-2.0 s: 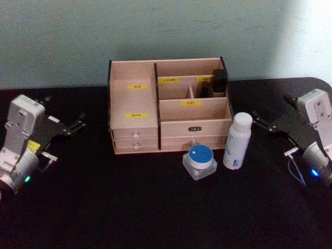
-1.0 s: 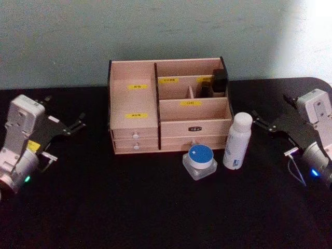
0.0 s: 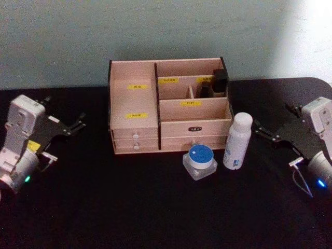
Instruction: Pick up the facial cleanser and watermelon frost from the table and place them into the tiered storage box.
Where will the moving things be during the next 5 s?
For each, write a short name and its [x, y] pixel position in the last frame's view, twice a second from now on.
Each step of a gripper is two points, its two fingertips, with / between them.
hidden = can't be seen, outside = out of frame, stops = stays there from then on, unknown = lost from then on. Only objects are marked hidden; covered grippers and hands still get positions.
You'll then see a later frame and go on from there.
white bottle: [237, 142] [237, 142] [237, 142] [237, 142] [237, 142] [237, 142] [237, 141] [240, 136] [244, 122] [227, 101] [205, 80]
robot's right gripper: [257, 121]/[288, 103] [264, 143]/[294, 124] [250, 159]/[277, 141] [235, 149]/[262, 132] [228, 139]/[255, 123] [227, 139]/[254, 123] [232, 136]/[249, 126] [234, 135]/[250, 125] [240, 122]/[256, 110] [220, 89]/[236, 77] [191, 67]/[206, 56]

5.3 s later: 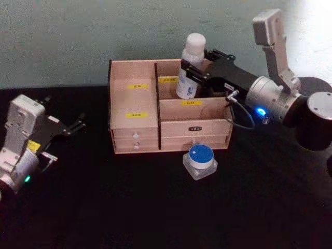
white bottle: [191, 67] [186, 65] [184, 66] [183, 74] [181, 79] [180, 85] stops
robot's right gripper: [185, 61]/[200, 50] [180, 59]/[195, 49] [178, 60]/[192, 50] [176, 68]/[191, 58] [175, 75]/[189, 66] [173, 80]/[187, 71] [173, 80]/[187, 71] [169, 84]/[192, 68] [171, 74]/[195, 57] [184, 108]/[206, 87] [202, 158]/[219, 132]

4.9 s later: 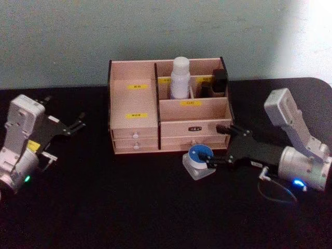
clear jar with blue lid: [200, 162] [200, 162] [200, 162] [200, 162] [200, 162] [200, 162] [200, 162] [200, 162] [199, 160] [190, 148] [171, 121]
robot's right gripper: [200, 151]/[218, 126] [207, 171]/[223, 144] [207, 174]/[224, 150] [202, 169]/[220, 147] [195, 164]/[213, 142] [194, 165]/[211, 143] [194, 166]/[211, 144] [196, 162]/[208, 147] [196, 162]/[209, 146] [191, 152]/[203, 134] [168, 124]/[181, 106]

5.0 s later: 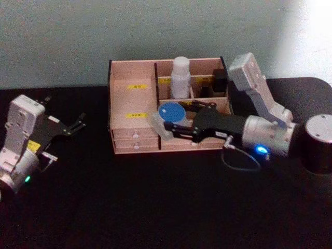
clear jar with blue lid: [171, 121] [153, 105] [134, 89] [133, 93] stops
robot's right gripper: [168, 124]/[181, 106] [143, 96]/[156, 81] [128, 89]/[142, 76] [128, 92]/[142, 79] [128, 93]/[142, 81] [126, 95]/[145, 78] [126, 92]/[145, 74] [141, 60]/[165, 41] [205, 47]/[234, 34] [246, 77]/[277, 69] [248, 98]/[278, 91]

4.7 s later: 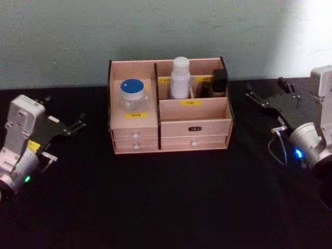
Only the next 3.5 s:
robot's right gripper: [249, 86]/[281, 79] [246, 102]/[275, 95] stops

